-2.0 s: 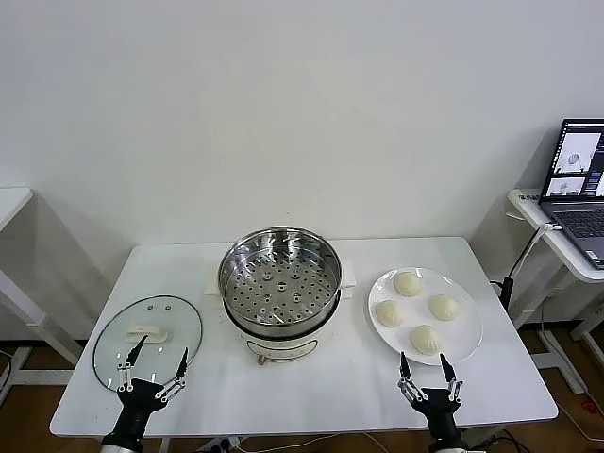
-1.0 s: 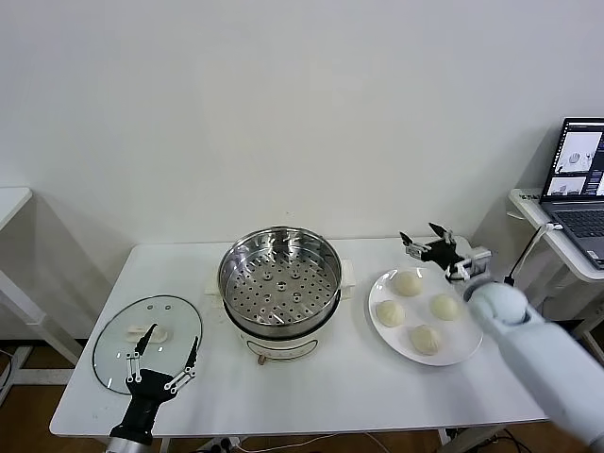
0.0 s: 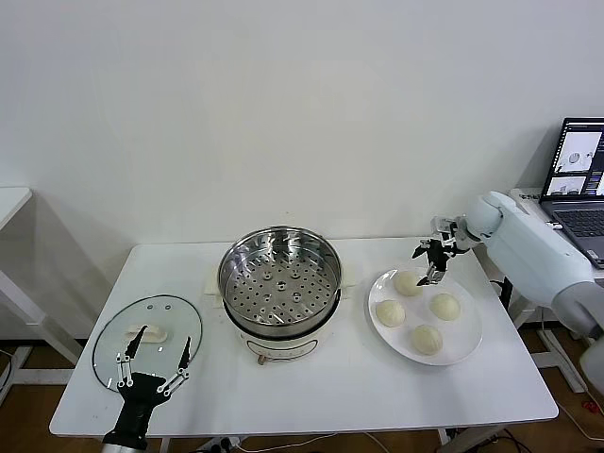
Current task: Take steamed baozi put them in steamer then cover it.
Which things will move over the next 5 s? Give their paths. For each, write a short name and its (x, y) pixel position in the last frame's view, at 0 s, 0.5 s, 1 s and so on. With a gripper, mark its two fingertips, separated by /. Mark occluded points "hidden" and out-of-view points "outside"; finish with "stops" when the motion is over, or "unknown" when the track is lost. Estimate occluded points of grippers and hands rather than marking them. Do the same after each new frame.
white steamed baozi: (408, 283) (406, 283) (405, 283) (403, 273) (354, 224) (304, 239) (291, 258) (284, 261) stops
robot's left gripper: (143, 329)/(189, 340) (143, 330)/(189, 341) (141, 330)/(187, 340) (139, 327)/(186, 338) (139, 326)/(186, 336) (137, 324)/(184, 334) stops
robot's right gripper: (419, 260)/(424, 288) (415, 268)/(421, 295) (411, 276)/(416, 297) (400, 255)/(409, 276) (335, 216)/(357, 232) (294, 241)/(321, 247) (282, 258)/(309, 261) (274, 259)/(307, 263) (321, 223)/(351, 242) (396, 260)/(412, 289) (400, 293)/(411, 323)

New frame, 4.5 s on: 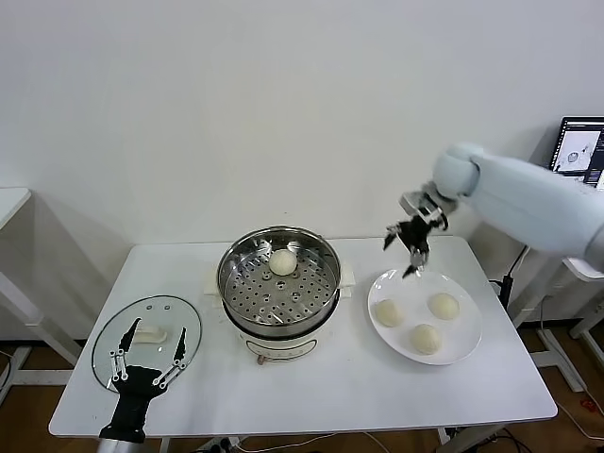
white steamed baozi: (390, 312) (389, 312) (389, 312) (389, 309) (389, 278) (328, 258) (280, 264) (252, 286) stops
robot's right gripper: (396, 260)/(412, 289) (400, 293)/(411, 323) (392, 300)/(401, 329) (393, 301)/(400, 323) (388, 262)/(397, 283) (323, 234)/(335, 257) (271, 260)/(282, 282) (253, 273)/(264, 299) (262, 263)/(275, 295) (371, 252)/(387, 284) (425, 302)/(441, 333)

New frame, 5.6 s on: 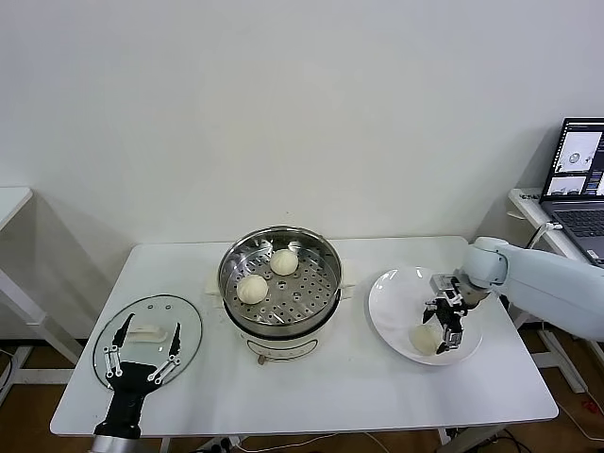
white steamed baozi: (426, 339) (395, 304) (365, 270) (312, 266) (287, 297) (289, 307) stops
robot's right gripper: (429, 323)/(442, 354) (426, 326)/(437, 351) (380, 261)/(399, 284) (292, 266)/(325, 273) (276, 301)/(310, 296) (278, 312)/(314, 302) (279, 296)/(316, 288) (369, 234)/(400, 256) (457, 260)/(472, 290) (460, 288)/(469, 317) (450, 294)/(457, 322)

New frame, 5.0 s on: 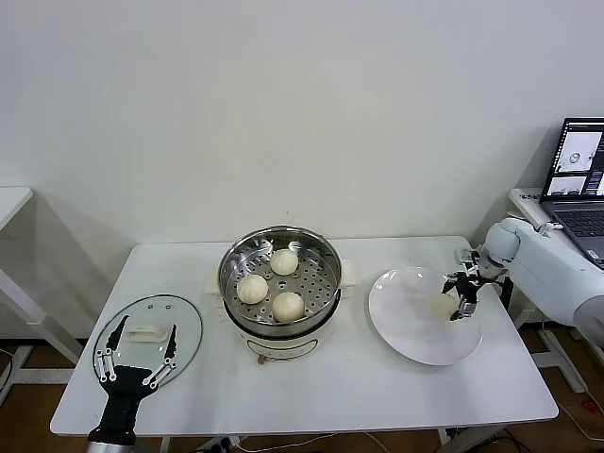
white steamed baozi: (444, 306) (447, 295) (392, 241) (327, 246) (314, 273) (315, 280) stops
robot's left gripper: (124, 319)/(175, 328) (126, 318)/(176, 327) (129, 313)/(179, 323) (130, 312)/(179, 321) (127, 312)/(176, 321) (124, 311)/(175, 320) (124, 310)/(174, 319) (115, 301)/(166, 310) (114, 296)/(159, 310) (118, 320)/(141, 340) (126, 328)/(139, 347)
robot's right gripper: (450, 294)/(457, 322) (449, 286)/(456, 308) (392, 231)/(403, 253) (331, 237)/(344, 259) (317, 262)/(330, 283) (317, 265)/(332, 289) (310, 255)/(327, 282) (310, 214)/(318, 250) (371, 155)/(345, 184) (448, 217)/(411, 225) (459, 272)/(423, 274)

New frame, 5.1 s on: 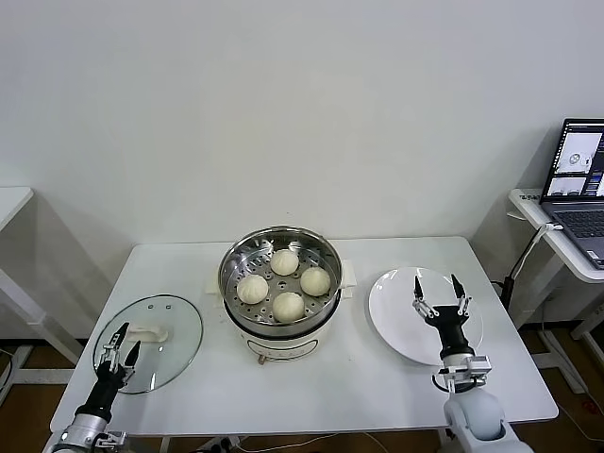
glass lid with white handle: (147, 344) (147, 344) (147, 344) (144, 340) (135, 331) (189, 307) (243, 282) (281, 267) (286, 270) (280, 271) (280, 272)
robot's left gripper: (128, 326)/(140, 345) (137, 317)/(148, 335) (141, 309)/(150, 327) (145, 312)/(149, 321) (136, 308)/(138, 310) (114, 241)/(117, 244) (214, 226)/(217, 229) (274, 233)/(275, 236) (283, 235)/(284, 239) (279, 237)/(280, 240) (278, 239)/(278, 243)
robot's right gripper: (457, 277)/(421, 279) (453, 294)/(416, 294) (452, 298)/(416, 298) (451, 297)/(414, 297) (447, 296)/(410, 296) (450, 295)/(413, 295) (459, 299)/(421, 298) stops

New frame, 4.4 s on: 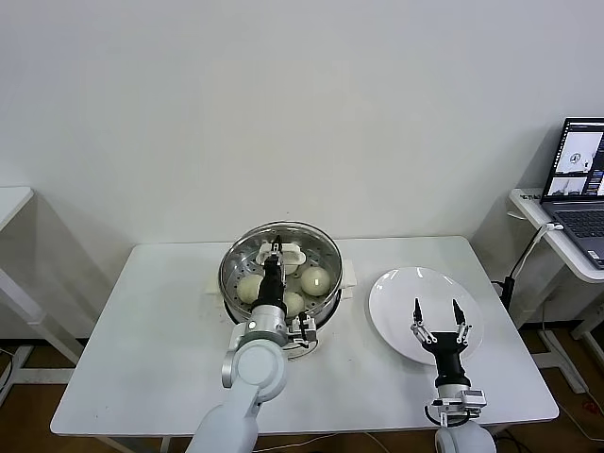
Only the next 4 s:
robot's left gripper: (280, 235)/(281, 239) (278, 239)/(278, 243) (278, 241)/(278, 245) (276, 236)/(277, 248) (271, 235)/(275, 261) (222, 238)/(244, 264) (164, 265)/(205, 281) (141, 282)/(183, 292) (136, 290)/(178, 299)
robot's right gripper: (458, 303)/(420, 302) (457, 304)/(420, 302) (457, 301)/(420, 300) (457, 301)/(420, 300) (455, 299)/(418, 298) (450, 305)/(413, 304) (442, 315)/(406, 312) (437, 317)/(402, 314) (435, 319)/(399, 317)

